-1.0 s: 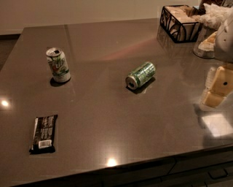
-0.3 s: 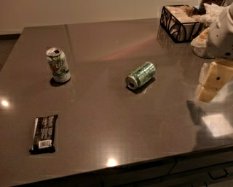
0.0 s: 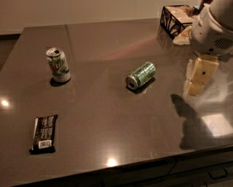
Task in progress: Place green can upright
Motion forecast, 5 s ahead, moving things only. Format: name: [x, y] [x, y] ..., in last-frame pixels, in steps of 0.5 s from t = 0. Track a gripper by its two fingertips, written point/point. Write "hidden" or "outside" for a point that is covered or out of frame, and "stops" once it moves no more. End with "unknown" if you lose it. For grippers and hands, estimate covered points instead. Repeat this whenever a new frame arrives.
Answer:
green can: [141, 76] [141, 76] [141, 76] [141, 76] [141, 76] [141, 76] [141, 76] [141, 76] [141, 76] [137, 77] [134, 77]
robot gripper: [174, 42]/[189, 98] [152, 41]/[177, 93] [138, 44]/[170, 90] [129, 50]/[166, 89] [123, 55]/[162, 88] [121, 60]/[160, 91] [119, 65]/[159, 94] [120, 72]/[147, 93] [124, 78]/[138, 89] [121, 74]/[132, 86] [118, 71]/[126, 83]

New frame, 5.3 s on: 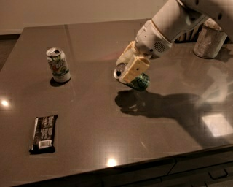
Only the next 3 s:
green can: [132, 77] [127, 78] [125, 75] [124, 72] [122, 70] [121, 71] [119, 71]
robot gripper: [116, 69]/[122, 81] [114, 66]/[116, 78] [116, 60]/[114, 71] [119, 55]/[115, 66] [120, 52]/[115, 63] [119, 53]/[115, 64] [119, 53]/[114, 65]

